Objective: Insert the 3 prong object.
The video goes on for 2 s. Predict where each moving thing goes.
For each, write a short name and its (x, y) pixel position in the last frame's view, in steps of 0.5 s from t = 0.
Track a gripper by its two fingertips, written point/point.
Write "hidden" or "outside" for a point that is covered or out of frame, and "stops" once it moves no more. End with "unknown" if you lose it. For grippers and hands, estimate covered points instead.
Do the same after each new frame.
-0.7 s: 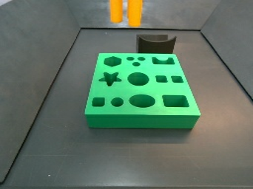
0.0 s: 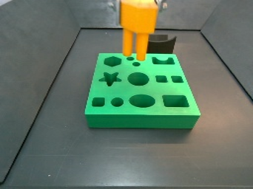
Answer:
orange three-prong object: (138, 26) (141, 43) stops
robot gripper: (118, 24)/(157, 24) (126, 42)/(155, 43) (127, 41)/(153, 45) (128, 40)/(152, 46) (129, 38)/(151, 48)

